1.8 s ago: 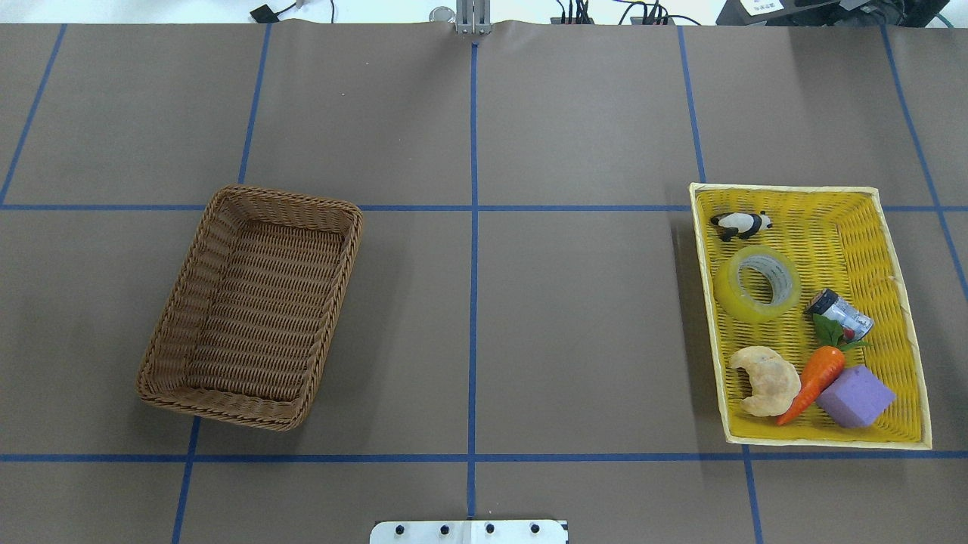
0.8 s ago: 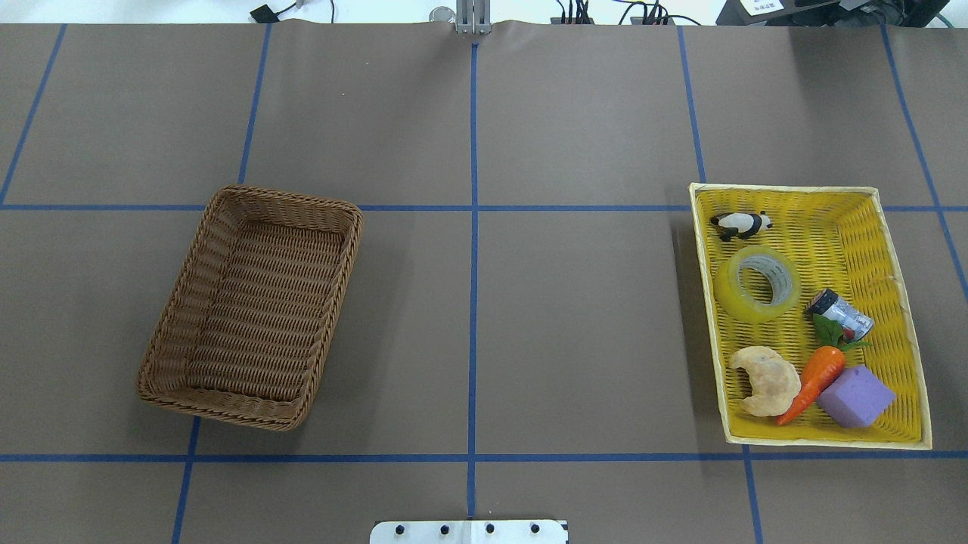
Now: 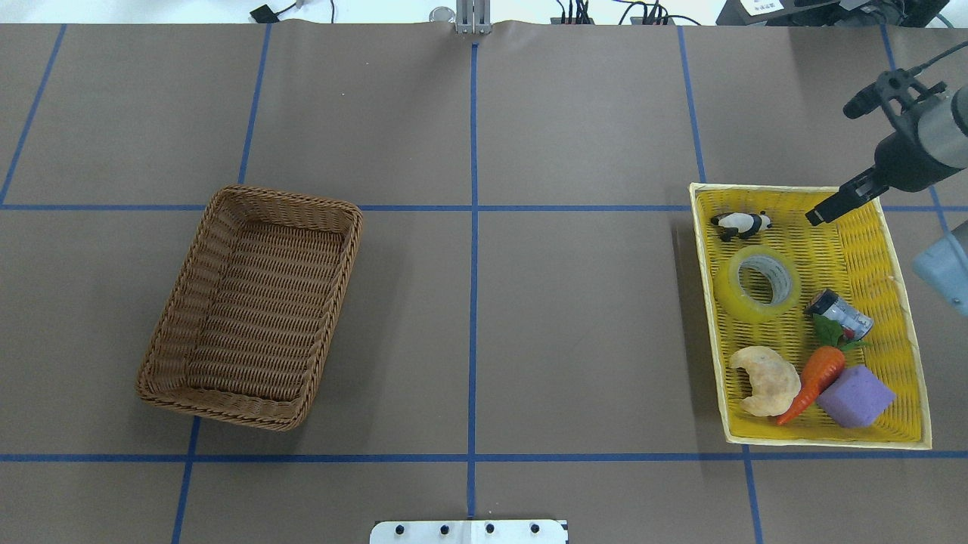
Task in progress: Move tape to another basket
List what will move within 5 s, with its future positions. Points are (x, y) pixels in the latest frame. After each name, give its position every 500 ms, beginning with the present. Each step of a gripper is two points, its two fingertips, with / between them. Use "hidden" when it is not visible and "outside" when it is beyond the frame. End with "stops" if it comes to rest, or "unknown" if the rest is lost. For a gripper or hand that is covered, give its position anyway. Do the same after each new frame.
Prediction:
yellow tape roll: (758, 284) (758, 284) (755, 285) (755, 276) (784, 207) (812, 139) (747, 87) (633, 75) (559, 91) (485, 105) (433, 116)
toy panda: (741, 225) (741, 225) (736, 226) (728, 227) (724, 228) (720, 230) (720, 230) (720, 230) hidden hidden (720, 230)
robot's left gripper: outside outside outside outside outside outside outside outside (107, 52)/(150, 70) (261, 96)/(297, 108) (322, 114)/(357, 122)
robot's right gripper: (812, 218)/(852, 191) (776, 266)/(815, 241) (758, 290)/(797, 265) (759, 273)/(769, 266) (792, 224)/(802, 218) (834, 135)/(846, 130) (773, 77)/(786, 74) (655, 73)/(669, 71) (570, 95)/(583, 93) (496, 106)/(509, 105) (460, 111)/(474, 110)

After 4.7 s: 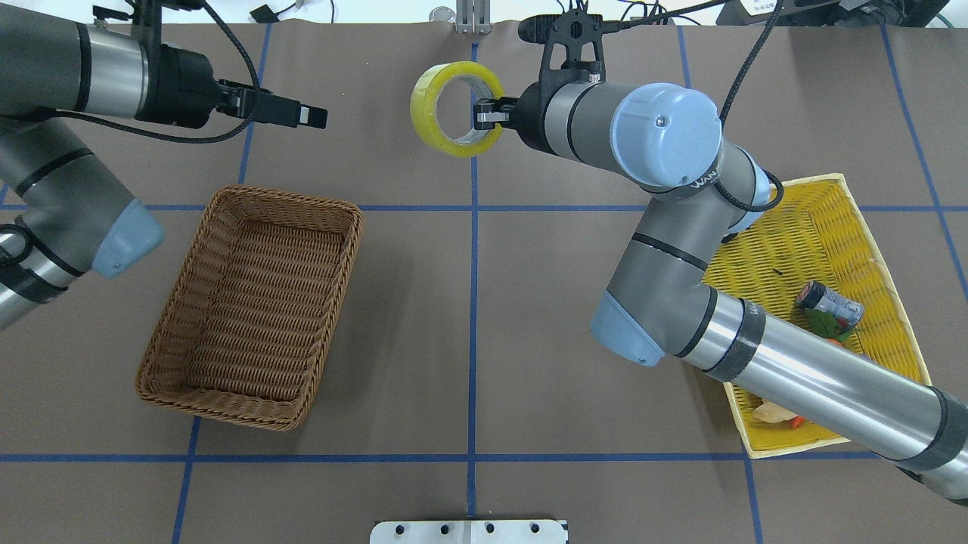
yellow tape roll: (458, 109) (421, 121) (395, 145) (387, 150) (387, 152) (382, 149) (369, 152) (336, 175) (277, 213) (255, 233) (251, 247)
robot's left gripper: (287, 106)/(322, 117) (332, 115)/(367, 122) (340, 116)/(375, 123) (344, 123)/(379, 131) (366, 142)/(389, 148) (364, 138)/(384, 143) (349, 149)/(369, 147) (313, 180)/(330, 167) (265, 215)/(278, 201) (242, 234)/(254, 221) (238, 248)/(251, 238)
robot's right gripper: (483, 107)/(496, 106) (447, 118)/(461, 117) (421, 141)/(436, 139) (413, 146)/(427, 144) (410, 148)/(438, 144) (432, 171)/(491, 161) (544, 135)/(602, 130) (710, 95)/(771, 85) (870, 88)/(930, 72) outside outside

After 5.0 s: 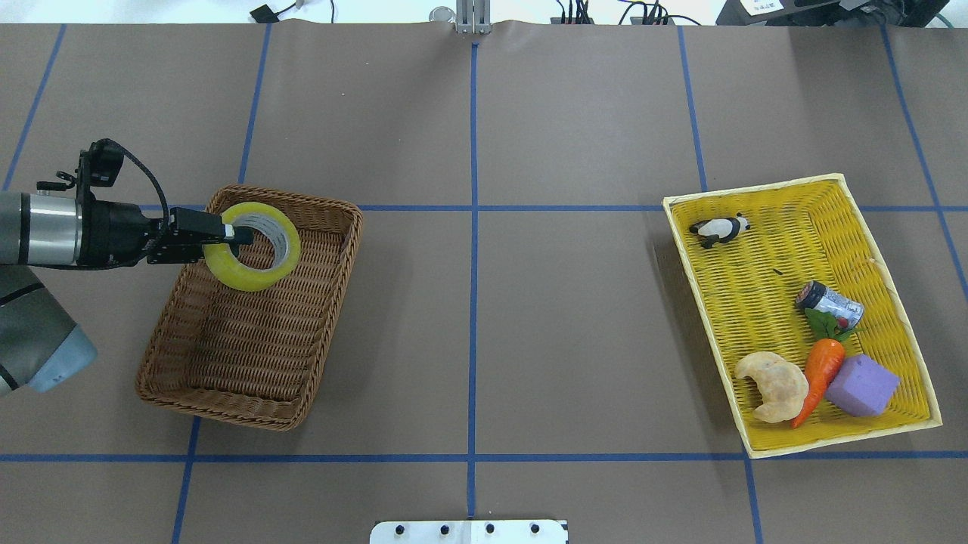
yellow tape roll: (251, 246) (247, 251) (246, 258) (245, 272) (247, 264) stops
robot's left gripper: (239, 247)/(252, 236) (217, 264)/(233, 258) (186, 260)/(209, 253) (127, 185)/(154, 181) (23, 103)/(68, 117) outside outside outside outside outside outside

